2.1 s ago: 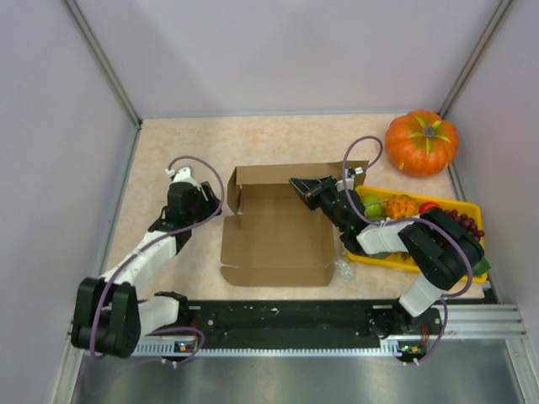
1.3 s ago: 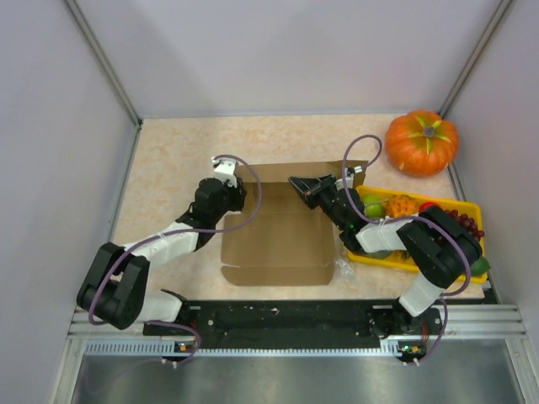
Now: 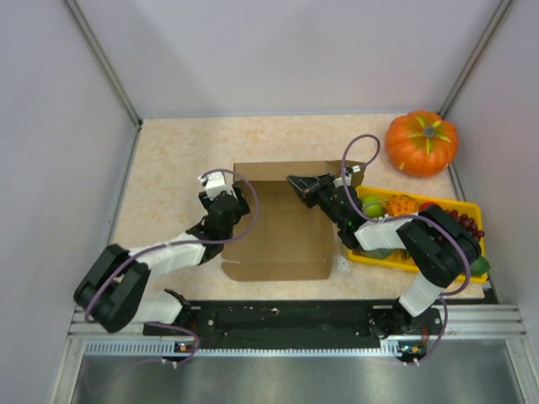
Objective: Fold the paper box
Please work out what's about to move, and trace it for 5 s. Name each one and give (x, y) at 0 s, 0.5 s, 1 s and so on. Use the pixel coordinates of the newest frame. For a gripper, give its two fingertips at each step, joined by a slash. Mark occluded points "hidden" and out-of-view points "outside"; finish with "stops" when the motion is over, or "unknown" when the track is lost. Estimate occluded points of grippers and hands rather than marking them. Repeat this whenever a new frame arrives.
brown cardboard box: (282, 218) (282, 218) (279, 218) (277, 219) (272, 219) (257, 218) stops
robot's left gripper: (221, 200)/(241, 195) (203, 197)/(225, 189) (215, 185)/(233, 180) (220, 208)/(240, 207) (221, 191)/(236, 188) (190, 186)/(201, 182) (207, 197)/(224, 193) (260, 187)/(262, 173) (240, 180)/(246, 169) (191, 214)/(210, 206) (192, 192)/(208, 189)
robot's right gripper: (289, 177)/(289, 177) (287, 178)/(288, 179) (276, 187)/(290, 195) (315, 192)/(339, 187) (335, 184)/(358, 186) (328, 180)/(348, 183) (324, 181)/(343, 184) (315, 181)/(334, 182) stops

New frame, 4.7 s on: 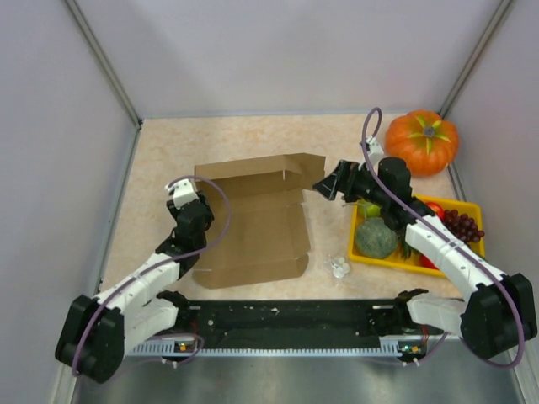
robot's left gripper: (186, 207)/(201, 202) (195, 187)/(204, 186) (198, 183)/(199, 183) (197, 183)/(198, 183) (194, 183)/(194, 183) (195, 186)/(196, 186) (194, 186)/(195, 186) (194, 188)/(195, 188) stops
robot's right gripper: (314, 185)/(332, 185) (308, 180)/(325, 181) (279, 160)/(296, 162) (273, 164)/(289, 167) (274, 164)/(274, 164) (283, 171)/(295, 176) (298, 197)/(309, 196) (292, 194)/(302, 194) (284, 195)/(291, 193) (280, 188)/(291, 185) (271, 190)/(275, 189)

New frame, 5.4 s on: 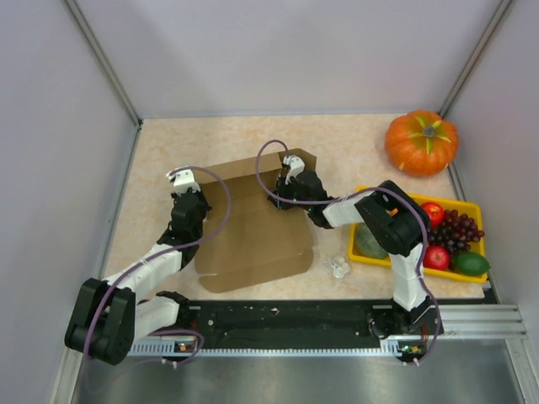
robot's right gripper: (268, 197)/(272, 196) (282, 205)/(291, 202) (307, 220)/(308, 220) (314, 193)/(329, 192) (303, 175)/(307, 173) (294, 187)/(294, 187) (280, 198)/(285, 195) (279, 193)/(288, 184) (278, 189)/(280, 188) (297, 194)/(298, 193) (297, 200)/(303, 193)

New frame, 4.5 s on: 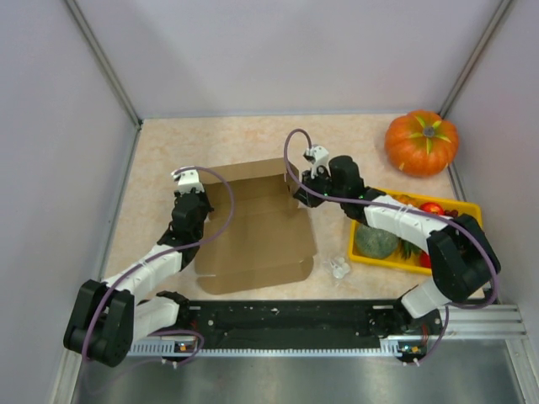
robot's left gripper: (201, 189)/(201, 188) (201, 189)/(201, 189) (201, 189)/(201, 189) (200, 189)/(200, 189) (201, 189)/(202, 189) (200, 190)/(200, 190) (203, 189)/(203, 189) (197, 197)/(215, 193) (217, 213)/(231, 212) (248, 230)/(257, 234) (270, 264)/(282, 283)
robot's right gripper: (294, 194)/(296, 194) (298, 199)/(304, 192) (286, 187)/(291, 178) (277, 173)/(283, 167) (283, 160)/(283, 159) (280, 171)/(293, 166) (289, 182)/(309, 169) (287, 190)/(306, 178) (301, 214)/(323, 210) (308, 258)/(323, 256) (310, 256)/(310, 256)

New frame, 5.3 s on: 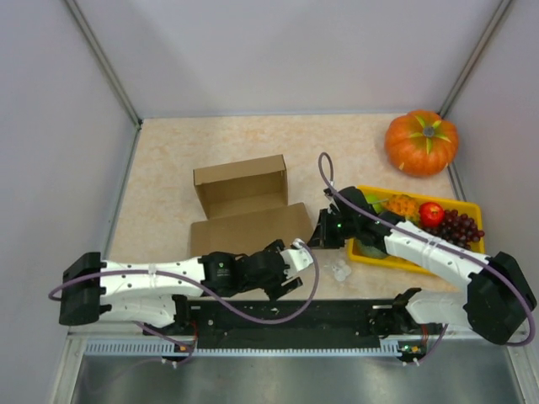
brown cardboard box: (248, 215) (251, 202) (262, 189) (274, 168) (274, 178) (264, 193) (251, 196) (245, 193) (248, 193) (248, 200) (249, 204)
small clear bag of white pieces: (339, 270) (339, 270) (339, 270) (339, 270) (339, 270) (339, 270) (339, 270) (339, 270) (339, 270) (340, 273) (330, 261)
robot's left gripper: (278, 261)/(288, 284) (281, 248)/(284, 255) (280, 237)/(280, 237) (288, 199)/(288, 199) (302, 148)/(302, 148) (252, 141)/(252, 141) (215, 146)/(216, 143) (203, 175)/(223, 169) (202, 212)/(226, 206) (186, 213)/(210, 200) (191, 223)/(213, 209)
robot's right gripper: (308, 246)/(308, 246) (309, 239)/(309, 239) (307, 222)/(321, 225) (323, 209)/(345, 205) (308, 230)/(328, 218) (302, 231)/(326, 215) (302, 192)/(304, 191) (294, 169)/(297, 167) (310, 171)/(335, 167) (323, 262)/(347, 252) (330, 263)/(339, 260)

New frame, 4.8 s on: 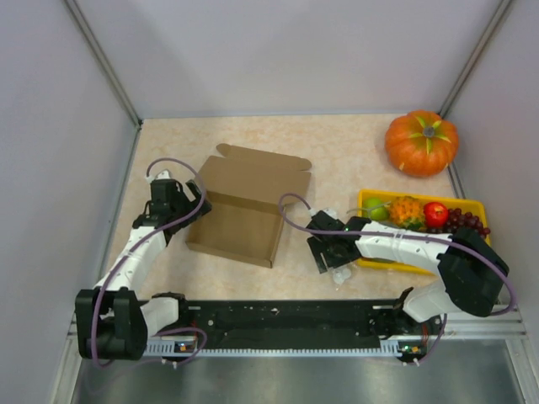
brown cardboard box: (248, 204) (252, 204) (252, 204) (252, 204) (250, 203) (247, 199) (249, 187) stops
small clear bag of white pieces: (340, 274) (309, 236) (281, 234) (254, 235) (240, 238) (239, 241) (245, 236) (247, 234) stops
robot's left gripper: (187, 220)/(209, 206) (207, 239)/(225, 225) (185, 187)/(201, 170) (191, 170)/(199, 155) (192, 173)/(198, 157) (178, 175)/(192, 163) (170, 163)/(186, 156) (188, 151)/(191, 150) (191, 148)/(191, 148) (192, 149)/(192, 149) (157, 182)/(175, 174)
robot's right gripper: (325, 267)/(344, 259) (307, 229)/(313, 227) (271, 187)/(294, 184) (297, 147)/(312, 155) (290, 145)/(295, 149) (287, 138)/(287, 138) (291, 120)/(291, 120) (293, 122)/(294, 122) (304, 160)/(312, 149) (293, 167)/(295, 164) (297, 165)/(297, 165)

